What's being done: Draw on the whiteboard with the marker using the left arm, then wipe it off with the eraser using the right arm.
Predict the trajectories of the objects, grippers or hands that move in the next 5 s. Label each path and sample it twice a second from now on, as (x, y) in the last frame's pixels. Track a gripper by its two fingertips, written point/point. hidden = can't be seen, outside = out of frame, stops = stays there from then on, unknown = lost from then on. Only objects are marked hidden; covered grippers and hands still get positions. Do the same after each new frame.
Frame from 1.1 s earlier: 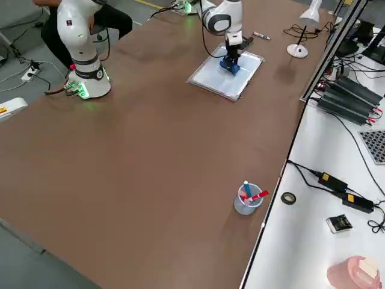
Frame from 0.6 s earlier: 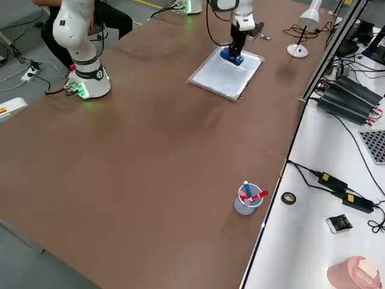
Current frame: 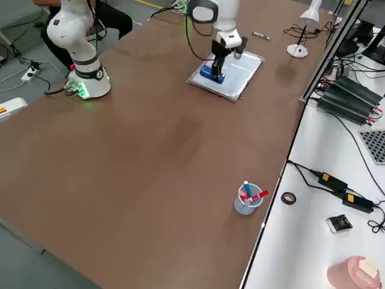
blue whiteboard eraser: (212, 75) (200, 97) (189, 117) (187, 124) (185, 131) (185, 133) stops
robot's right gripper: (215, 82)/(218, 75) (202, 105)/(205, 99) (191, 125)/(196, 118) (186, 136)/(192, 129) (187, 135)/(192, 128) (186, 136)/(194, 127) (185, 136)/(195, 124) (189, 132)/(199, 120) (205, 105)/(216, 96) (205, 78)/(218, 68) (198, 61)/(215, 49)

